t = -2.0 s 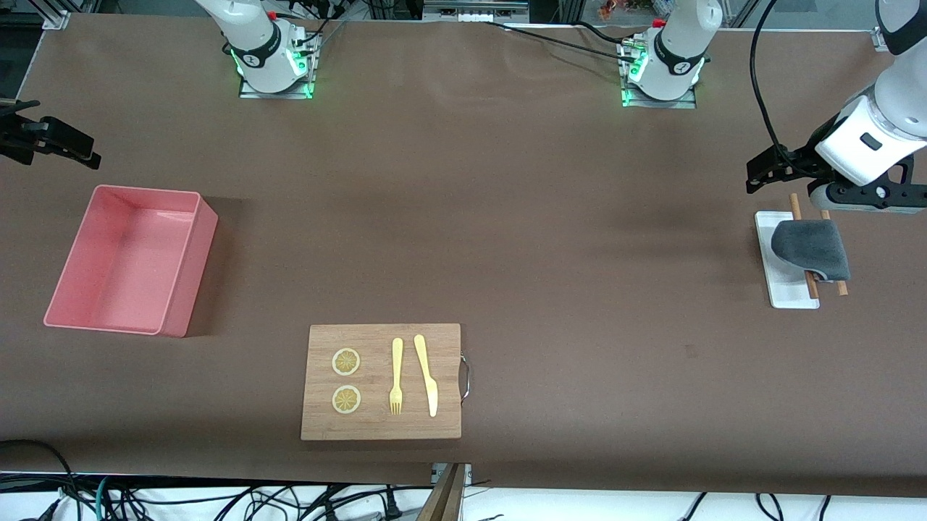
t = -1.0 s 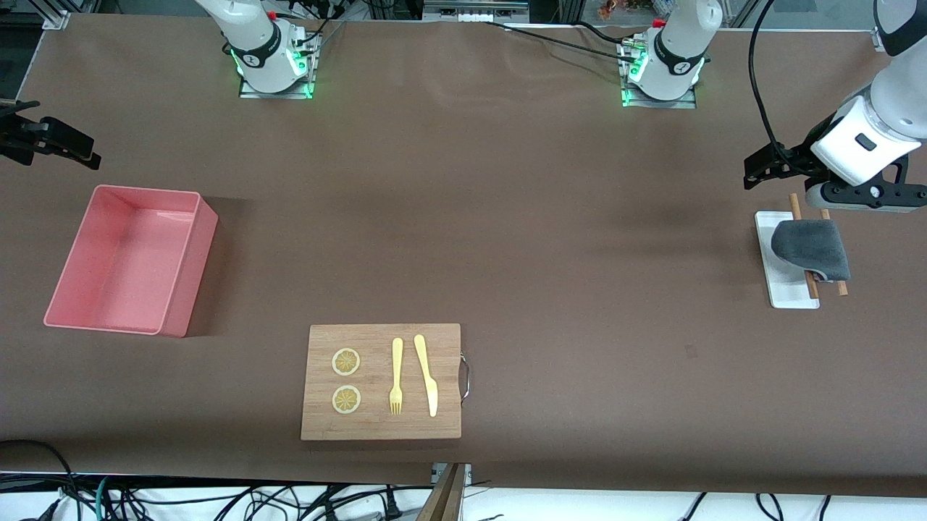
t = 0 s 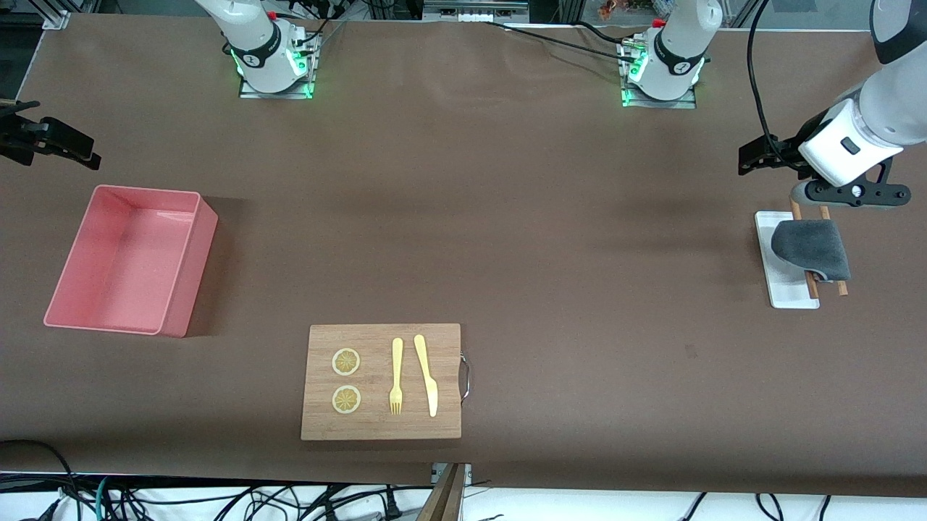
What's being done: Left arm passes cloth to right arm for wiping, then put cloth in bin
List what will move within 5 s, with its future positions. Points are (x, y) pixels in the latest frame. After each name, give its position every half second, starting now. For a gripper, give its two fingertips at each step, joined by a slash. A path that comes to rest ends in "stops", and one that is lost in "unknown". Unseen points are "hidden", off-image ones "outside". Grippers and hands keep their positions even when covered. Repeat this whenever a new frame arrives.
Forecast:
grey and pink cloth: (811, 247) (811, 247) (811, 247) hidden hidden hidden hidden hidden hidden (724, 279) (648, 253)
robot's left gripper: (742, 169)/(798, 172) (743, 157)/(796, 167) (763, 205)/(803, 234) (789, 250)/(816, 287) (791, 251)/(810, 287) (795, 250)/(809, 280) (796, 254)/(805, 275) (807, 254)/(814, 272) (810, 261)/(810, 262) (749, 249)/(750, 250) (657, 229)/(658, 229)
robot's right gripper: (33, 160)/(95, 164) (33, 160)/(95, 164) (33, 161)/(95, 165) (34, 162)/(96, 167) (37, 165)/(98, 169) (41, 172)/(102, 176) (69, 185)/(125, 188) (92, 188)/(146, 191) (111, 186)/(163, 193) (164, 184)/(212, 195) (203, 191)/(246, 208)

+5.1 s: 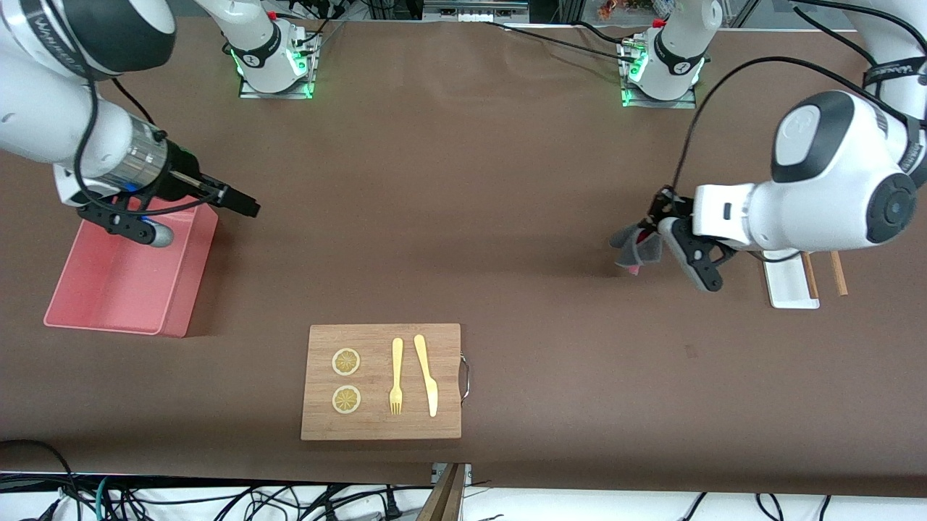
grey and pink cloth: (637, 249) (537, 242) (452, 219) (424, 206) (431, 211) (437, 214) (440, 207) (439, 206) (435, 208) (428, 211) (423, 214)
robot's left gripper: (646, 225)/(646, 226) (540, 207)/(540, 208) (436, 188)/(437, 188) (420, 179)/(421, 179) (420, 179)/(421, 179) (418, 178)/(419, 178) (418, 178)/(419, 178) (425, 179)/(426, 179) (426, 179)/(427, 179) (419, 175)/(440, 174) (437, 178)/(484, 177)
robot's right gripper: (210, 193)/(253, 211) (281, 208)/(317, 232) (339, 221)/(370, 250) (368, 217)/(397, 247) (384, 212)/(410, 244) (401, 205)/(426, 234) (427, 209)/(431, 214) (426, 213)/(427, 214) (422, 218)/(422, 219) stops

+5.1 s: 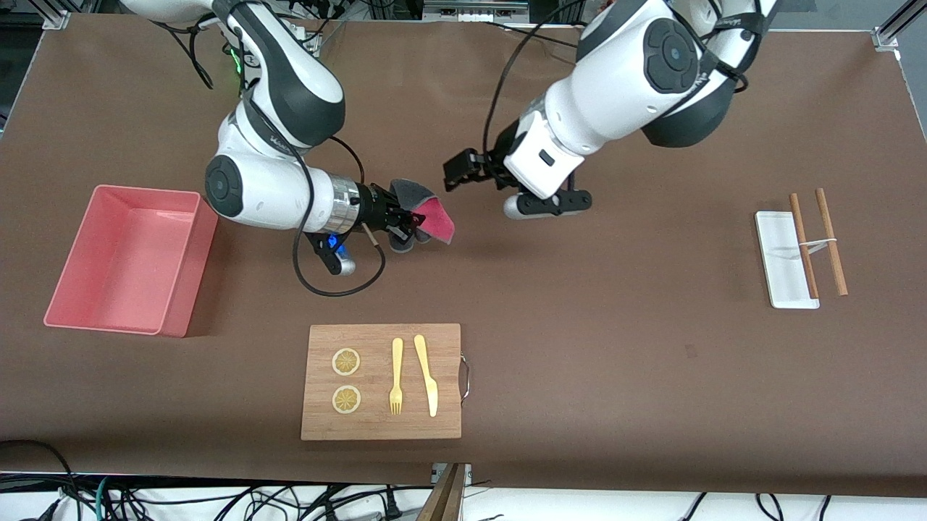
grey and pink cloth: (422, 216) (412, 228) (414, 239) (379, 248) (336, 257) (323, 260) (326, 260) (329, 259) (365, 254) (394, 250) (377, 259)
robot's left gripper: (448, 185)/(494, 183) (550, 204)/(600, 208) (648, 205)/(704, 215) (707, 188)/(766, 202) (774, 180)/(836, 193) (757, 181)/(817, 194) (751, 182)/(810, 194) stops
robot's right gripper: (420, 218)/(420, 219) (413, 229)/(413, 230) (415, 241)/(416, 242) (380, 260)/(381, 261) (331, 263)/(332, 263) (273, 264)/(274, 264) (281, 263)/(282, 264) (328, 265)/(329, 265) (374, 258)/(375, 259) (398, 254)/(399, 255) (372, 262)/(373, 263)

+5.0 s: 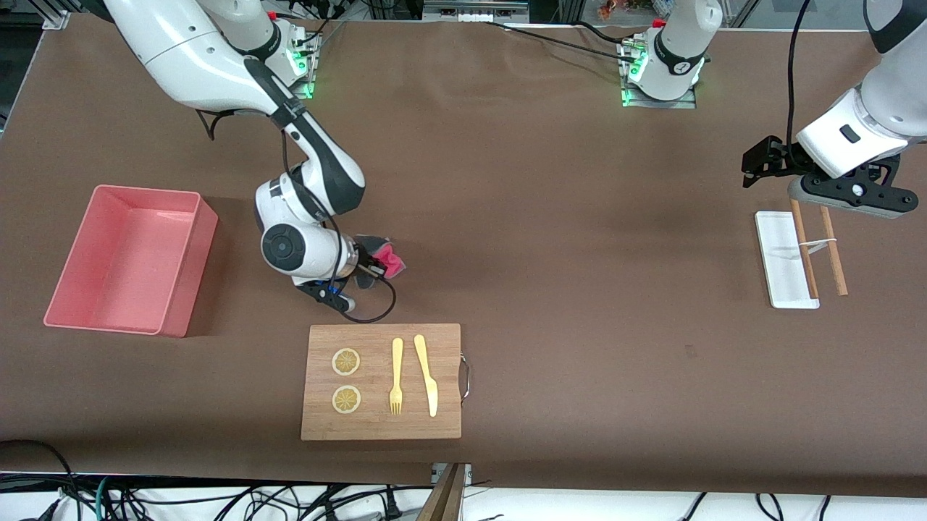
grey and pink cloth: (378, 259) (341, 262) (297, 266) (243, 253) (190, 240) (147, 227) (119, 219) (142, 240) (141, 244) stops
robot's right gripper: (373, 262)/(374, 263) (332, 265)/(333, 265) (284, 269)/(285, 269) (255, 265)/(256, 265) (201, 241)/(202, 241) (106, 222)/(107, 222) (109, 217)/(110, 217) (131, 238)/(132, 238) (129, 253)/(140, 253) (68, 242)/(113, 240) (68, 217)/(120, 214)

